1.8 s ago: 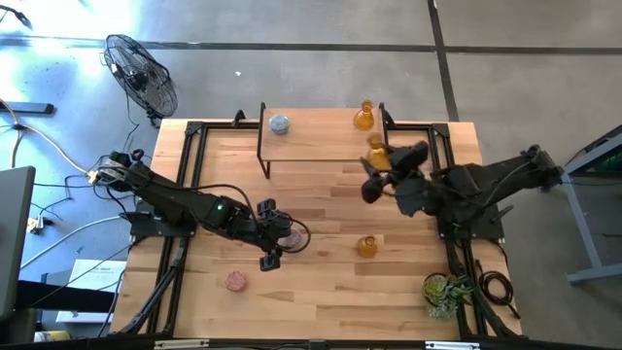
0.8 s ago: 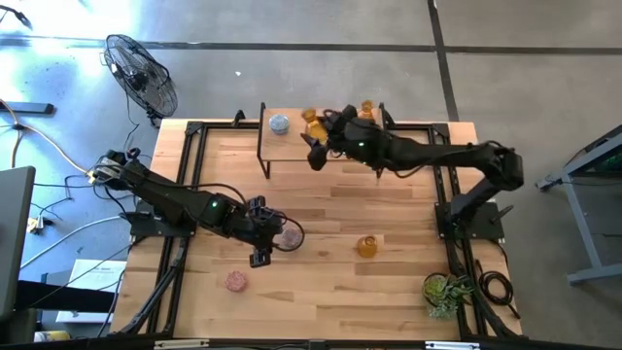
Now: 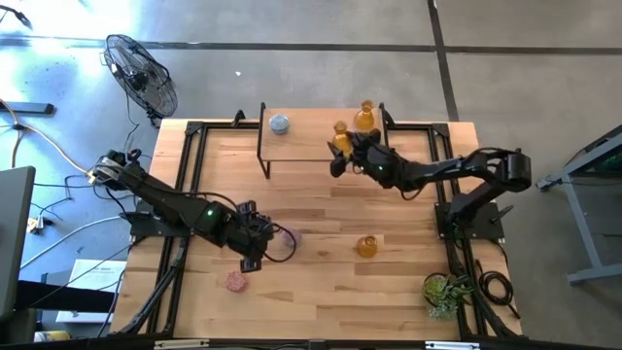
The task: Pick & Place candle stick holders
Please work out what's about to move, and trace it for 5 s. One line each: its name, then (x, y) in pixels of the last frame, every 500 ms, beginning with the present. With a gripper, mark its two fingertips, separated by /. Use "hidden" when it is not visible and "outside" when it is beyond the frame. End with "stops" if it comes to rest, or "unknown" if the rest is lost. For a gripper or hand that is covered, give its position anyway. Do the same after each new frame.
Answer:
robot's right gripper: (329, 140)/(342, 131) (341, 136)/(356, 129) (340, 136)/(355, 129) (330, 139)/(343, 130) (327, 144)/(340, 134) (332, 142)/(346, 134) (331, 146)/(345, 138) (331, 143)/(345, 136) (331, 144)/(346, 136) (330, 144)/(345, 136) (329, 140)/(344, 131)

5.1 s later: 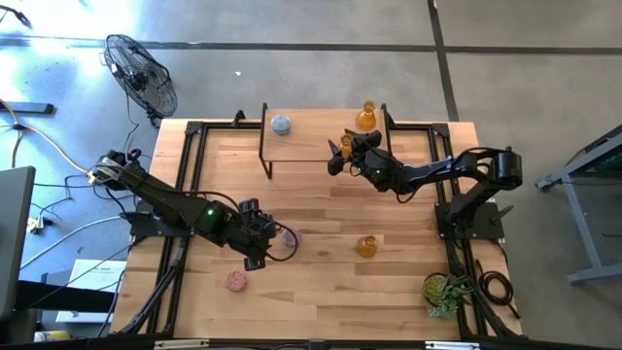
robot's left gripper: (269, 226)/(272, 245) (269, 226)/(271, 244) (269, 226)/(271, 244) (265, 230)/(268, 248) (270, 234)/(270, 253) (275, 235)/(274, 254) (280, 232)/(278, 258) (285, 225)/(283, 249) (292, 223)/(289, 245) (293, 229)/(288, 250) (298, 233)/(294, 254)
robot's right gripper: (329, 139)/(344, 130) (328, 135)/(344, 124) (345, 136)/(364, 123) (352, 190)/(366, 169) (355, 242)/(361, 218) (355, 246)/(360, 222) (354, 247)/(359, 224) (351, 248)/(356, 225) (351, 253)/(355, 229) stops

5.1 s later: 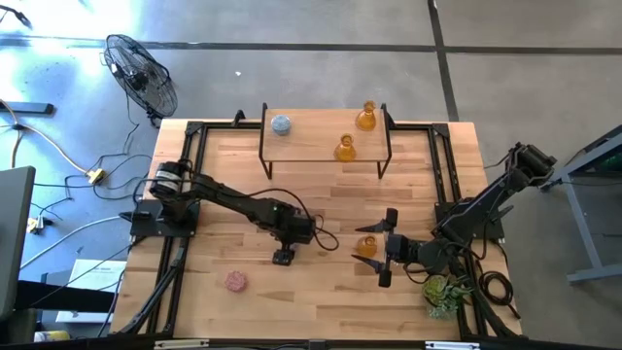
robot's left gripper: (296, 235)/(292, 254) (296, 235)/(294, 252) (289, 234)/(285, 252) (286, 221)/(282, 241) (280, 177)/(280, 200) (281, 139)/(285, 159) (297, 126)/(300, 142) (308, 107)/(313, 122) (303, 102)/(309, 116) (306, 107)/(312, 119) (308, 113)/(313, 125)
robot's right gripper: (351, 255)/(355, 231) (351, 253)/(355, 230) (352, 265)/(352, 240) (367, 294)/(360, 267) (375, 303)/(367, 276) (375, 303)/(367, 275) (372, 297)/(366, 269) (360, 280)/(357, 254) (357, 276)/(355, 250) stops

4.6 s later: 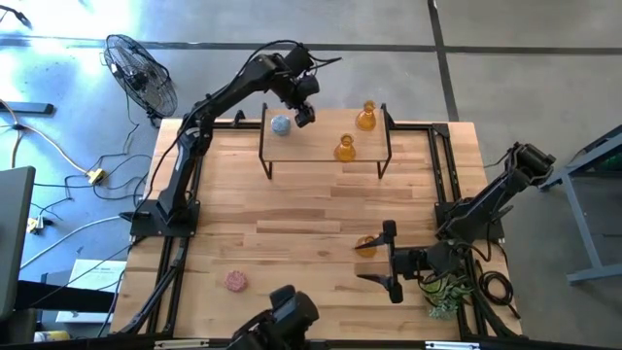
robot's left gripper: (307, 109)/(313, 121) (306, 114)/(312, 126) (309, 113)/(315, 126) (308, 114)/(315, 127) (307, 116)/(314, 129) (303, 114)/(311, 128) (303, 113)/(311, 127) (309, 110)/(316, 125) (308, 106)/(315, 124) (300, 161)/(300, 183) (286, 229)/(281, 253)
robot's right gripper: (357, 275)/(355, 250) (357, 275)/(355, 250) (357, 275)/(355, 250) (357, 275)/(355, 250) (357, 275)/(355, 250) (357, 275)/(355, 250) (357, 275)/(355, 250) (357, 275)/(355, 250) (356, 269)/(355, 244) (356, 269)/(355, 244) (356, 259)/(360, 235)

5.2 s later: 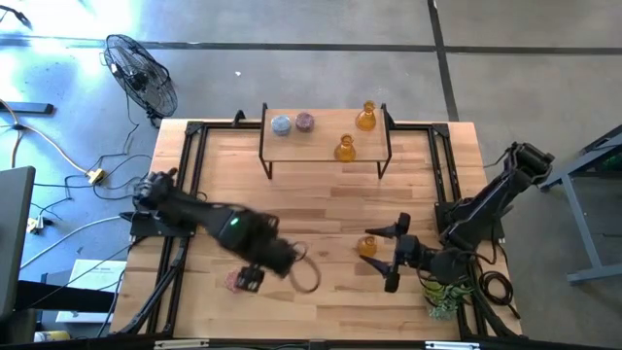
robot's left gripper: (270, 244)/(263, 268) (258, 251)/(252, 276) (259, 258)/(252, 280) stops
robot's right gripper: (360, 256)/(365, 233) (363, 255)/(368, 231) (369, 254)/(378, 239) (366, 246)/(379, 235) (365, 246)/(378, 234) (361, 246)/(373, 234) (360, 246)/(372, 235) (359, 245)/(372, 234) (362, 246)/(373, 237) (363, 241)/(369, 235) (357, 234)/(362, 227)

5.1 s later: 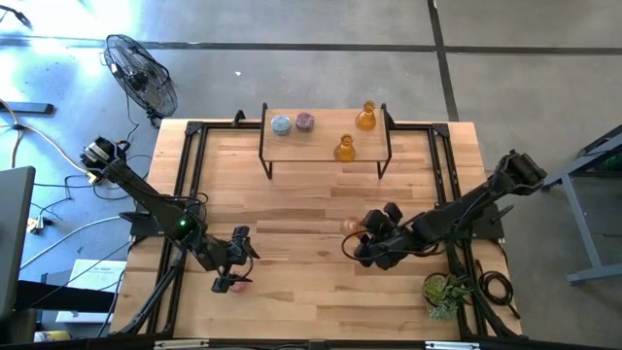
amber glass candlestick holder: (357, 228) (354, 201) (365, 165) (372, 138) (376, 127) (373, 130) (376, 136) (371, 143) (370, 145) stops
robot's right gripper: (354, 232)/(360, 224) (355, 208)/(361, 199) (365, 173)/(372, 164) (370, 141)/(377, 133) (376, 127)/(384, 121) (370, 132)/(377, 125) (373, 138)/(380, 131) (367, 143)/(374, 136) (366, 146)/(373, 140) (365, 144)/(376, 134) (353, 138)/(364, 125)

